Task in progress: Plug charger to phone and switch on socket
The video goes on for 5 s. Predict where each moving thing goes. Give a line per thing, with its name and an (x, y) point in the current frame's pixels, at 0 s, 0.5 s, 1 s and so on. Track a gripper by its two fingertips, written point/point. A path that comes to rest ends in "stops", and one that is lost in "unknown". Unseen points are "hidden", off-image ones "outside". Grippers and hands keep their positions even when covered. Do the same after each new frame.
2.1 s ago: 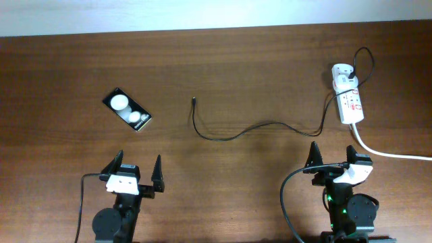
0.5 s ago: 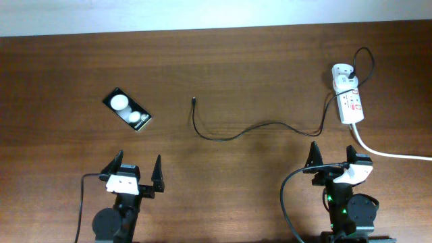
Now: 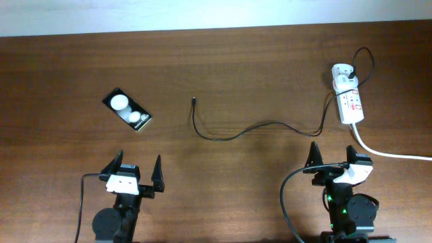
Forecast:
robot's left gripper: (122, 152)/(158, 156) (122, 152)/(158, 156) (122, 152)/(158, 156) (117, 143)/(155, 147) (121, 115)/(156, 113) (113, 124)/(146, 108) (111, 118)/(136, 98) (120, 123)/(141, 104) (117, 118)/(139, 99) (118, 117)/(136, 101) (119, 117)/(136, 103)

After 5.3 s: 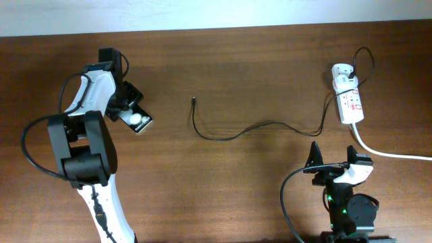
black smartphone: (129, 112) (149, 117) (170, 123) (182, 127) (196, 126) (194, 123) (194, 124) (194, 124) (194, 124) (193, 127) (261, 118)
robot's left gripper: (121, 119)/(137, 105) (151, 114)/(169, 103) (170, 122)/(189, 111) (183, 127)/(202, 116) (193, 132)/(208, 114) (189, 130)/(203, 111) (188, 129)/(203, 111) (189, 129)/(203, 111) (189, 129)/(203, 110) (186, 128)/(200, 109) (184, 107)/(204, 94)
robot's right gripper: (314, 143)/(348, 146) (314, 143)/(348, 146) (314, 143)/(348, 146) (314, 143)/(348, 146) (314, 143)/(348, 146) (314, 143)/(348, 146) (280, 160)/(299, 151) (274, 165)/(284, 154) (188, 128)/(209, 124) (196, 123)/(198, 123) (265, 111)/(265, 112)

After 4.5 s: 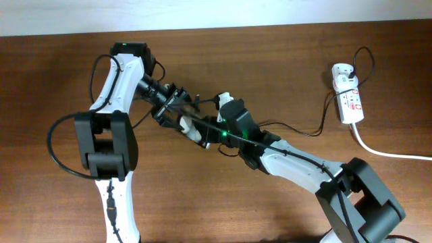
black smartphone: (193, 127) (261, 118) (275, 134) (252, 125) (229, 117) (224, 112) (216, 101) (214, 98) (214, 104) (218, 111) (222, 118)
robot's left gripper: (186, 128)/(200, 109) (184, 107)/(204, 94) (202, 131)/(225, 131) (207, 128)/(227, 129) (213, 110)/(229, 111) (221, 101)/(230, 96) (221, 93)/(224, 86) (220, 89)/(220, 88) (215, 98)/(215, 97) (225, 107)/(225, 106) (229, 120)/(229, 119)
robot's right gripper: (196, 123)/(198, 123) (265, 111)/(265, 112) (283, 128)/(284, 128) (254, 124)/(254, 124) (240, 115)/(240, 115) (231, 110)/(231, 111) (228, 100)/(228, 101) (227, 96)/(228, 97) (266, 123)/(264, 119) (269, 155)/(272, 163) (269, 154)/(272, 162)

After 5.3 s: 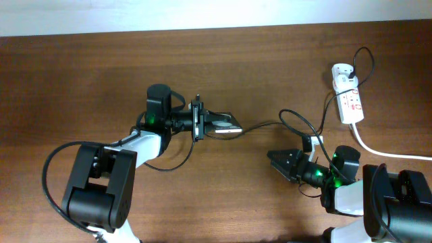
black smartphone: (223, 123) (218, 113) (182, 109) (145, 105) (131, 103) (131, 103) (168, 106) (229, 111) stops
black charger cable: (292, 127) (292, 127) (292, 127) (292, 127) (292, 127) (302, 127) (315, 134) (324, 147) (322, 146) stops
robot's left gripper: (229, 120)/(229, 119) (225, 107)/(225, 106) (154, 97)/(154, 97) (136, 96)/(136, 96) (136, 97)/(136, 97) (136, 97)/(136, 97) (177, 96)/(177, 96) (234, 103)/(234, 103) stops
robot's right gripper: (269, 154)/(272, 162) (270, 153)/(273, 161) (230, 118)/(235, 119) (199, 94)/(221, 89) (186, 104)/(202, 101) (199, 106)/(199, 106) (251, 121)/(252, 121) (252, 166)/(252, 166) (241, 159)/(241, 159) (242, 154)/(242, 154) (242, 152)/(242, 152)

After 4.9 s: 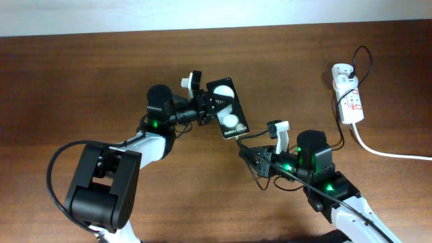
black smartphone: (228, 108) (228, 108) (229, 113) (228, 123) (219, 132) (209, 141) stops
robot's left gripper: (233, 101)/(233, 100) (234, 99)/(234, 99) (233, 102)/(233, 102) (234, 122)/(234, 122) (210, 136)/(217, 132) (190, 144)/(214, 130) (180, 110)/(209, 100) stops
robot's right gripper: (241, 153)/(241, 153) (243, 148)/(243, 148) (240, 150)/(240, 150) (253, 178)/(275, 171) (255, 177)/(280, 171) (256, 178)/(280, 173) (291, 126)/(326, 129) (358, 105)/(358, 105) (367, 92)/(367, 92) (356, 87)/(356, 87) (353, 91)/(353, 91)

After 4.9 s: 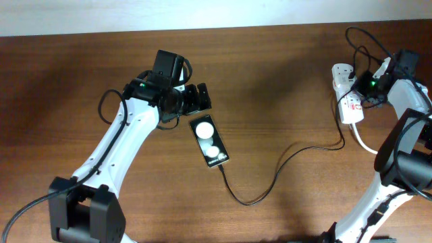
robot's left gripper: (180, 110)/(209, 100) (180, 110)/(209, 100) (180, 110)/(209, 100) (180, 110)/(209, 100) (180, 110)/(209, 100) (180, 110)/(209, 100) (180, 110)/(209, 100) (180, 110)/(209, 100) (110, 139)/(149, 126) (126, 159)/(163, 161) (140, 154)/(173, 159)
robot's right gripper: (354, 88)/(355, 88) (360, 115)/(360, 115) (300, 133)/(304, 131) (265, 133)/(297, 125) (279, 154)/(312, 137) (285, 154)/(319, 141) (280, 154)/(311, 145) stops

